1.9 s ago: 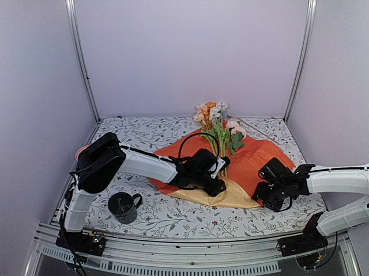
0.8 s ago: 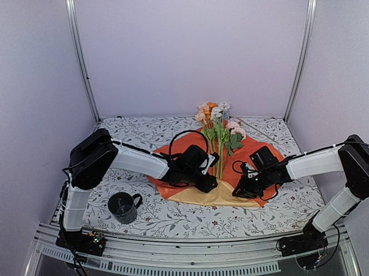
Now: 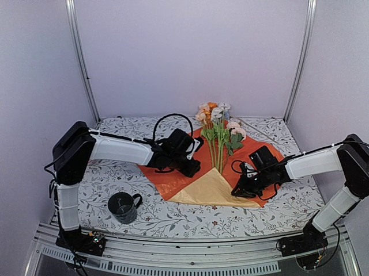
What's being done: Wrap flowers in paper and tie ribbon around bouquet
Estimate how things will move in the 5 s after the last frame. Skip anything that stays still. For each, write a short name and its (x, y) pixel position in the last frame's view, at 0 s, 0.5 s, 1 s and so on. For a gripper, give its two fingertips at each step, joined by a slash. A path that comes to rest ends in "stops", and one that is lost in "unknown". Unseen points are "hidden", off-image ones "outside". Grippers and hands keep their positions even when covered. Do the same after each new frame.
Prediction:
robot's left gripper: (190, 164)/(200, 170) (218, 186)/(225, 196) (219, 185)/(226, 193) stops
robot's right gripper: (233, 193)/(236, 195) (233, 193)/(236, 194) (241, 180)/(249, 184) (251, 193)/(261, 203) (250, 201)/(258, 211) (254, 205)/(258, 210) (256, 188)/(264, 195) (283, 157)/(298, 171) (272, 143)/(286, 149) (270, 153)/(279, 158) (268, 158)/(274, 167)

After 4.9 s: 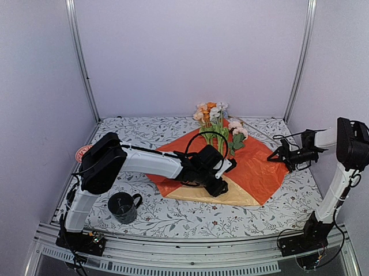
orange and yellow wrapping paper: (220, 167) (219, 167) (218, 166) (216, 166) (210, 164) (207, 164) (207, 164) (208, 164) (208, 164) (208, 164) (204, 163)
robot's right gripper: (268, 159)/(274, 167) (267, 164)/(275, 176) (259, 172)/(267, 180) (260, 181)/(261, 182) (251, 164)/(251, 164) (231, 156)/(236, 159) (226, 182)/(237, 186) (234, 185)/(242, 189) (234, 171)/(247, 178) (234, 163)/(243, 167) (233, 156)/(234, 156)

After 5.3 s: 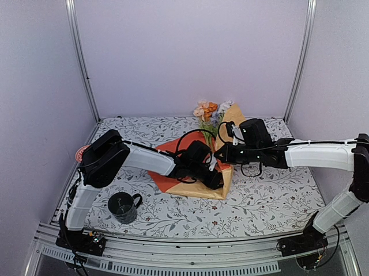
robot's left gripper: (218, 180)/(225, 185) (210, 178)/(217, 183) (199, 174)/(207, 176) (191, 166)/(201, 170) (169, 174)/(184, 180) (158, 183)/(174, 189) (177, 179)/(177, 179) (196, 177)/(196, 177) (202, 178)/(202, 178) (200, 175)/(201, 176) (189, 168)/(200, 169)
robot's right gripper: (214, 156)/(214, 156) (204, 153)/(204, 153) (210, 159)/(210, 159) (209, 156)/(209, 156) (207, 161)/(207, 161) (208, 163)/(208, 163) (212, 157)/(212, 157) (219, 150)/(219, 150) (199, 155)/(199, 155) (197, 163)/(197, 163) (200, 169)/(200, 169)

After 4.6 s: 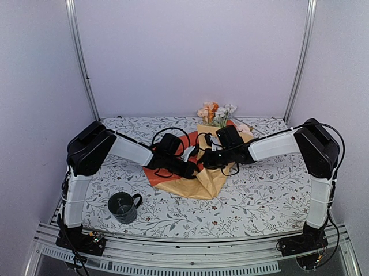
orange and yellow wrapping paper: (197, 162) (197, 162) (198, 163) (201, 166) (198, 168) (194, 170) stops
robot's left gripper: (200, 175)/(202, 176) (184, 163)/(197, 166) (169, 175)/(181, 177) (191, 189)/(201, 194) (189, 188)/(199, 193) (186, 177)/(194, 185) (200, 178)/(206, 191) (208, 176)/(212, 186) (193, 197)/(197, 205) stops
robot's right gripper: (198, 164)/(198, 164) (200, 168)/(200, 168) (201, 169)/(201, 169) (212, 170)/(212, 170) (191, 169)/(191, 169) (191, 174)/(192, 174) (190, 175)/(190, 175) (190, 175)/(191, 175) (192, 165)/(194, 165) (218, 156)/(228, 159) (210, 197)/(218, 202)

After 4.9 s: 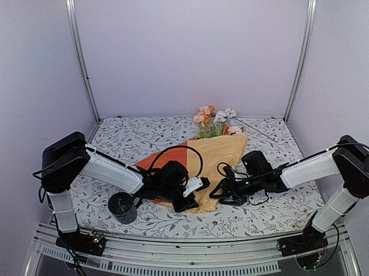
orange and yellow wrapping paper: (195, 171) (196, 173) (199, 181) (200, 183) stops
bunch of artificial flowers: (215, 136) (216, 138) (215, 142) stops
robot's left gripper: (195, 199)/(198, 207) (195, 200)/(198, 208) (199, 208)/(201, 216) (213, 197)/(215, 207) (211, 206)/(213, 215) stops
robot's right gripper: (210, 196)/(220, 202) (212, 208)/(212, 208) (221, 217)/(221, 217) (222, 219)/(223, 219) (231, 206)/(235, 208) (243, 166)/(245, 167) (236, 175)/(236, 175) (249, 149)/(249, 149) (251, 137)/(251, 137) (232, 189)/(232, 190) (254, 162)/(254, 162)

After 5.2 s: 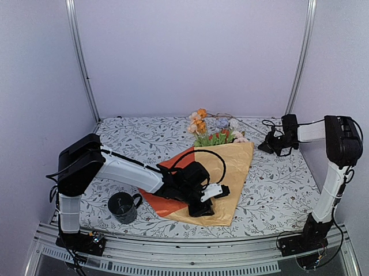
robot's left gripper: (209, 207)/(211, 216) (209, 207)/(211, 216) (209, 207)/(211, 216) (209, 207)/(211, 216) (210, 207)/(211, 216) (210, 207)/(211, 216) (209, 206)/(211, 215) (210, 206)/(212, 215) (197, 198)/(203, 208) (143, 169)/(160, 172) (162, 178)/(171, 180)
robot's right gripper: (259, 147)/(259, 147) (242, 158)/(243, 158) (254, 146)/(254, 146) (245, 144)/(245, 144) (233, 196)/(233, 196) (240, 197)/(240, 197) (232, 219)/(232, 219) (222, 204)/(222, 204) (219, 211)/(219, 211) stops

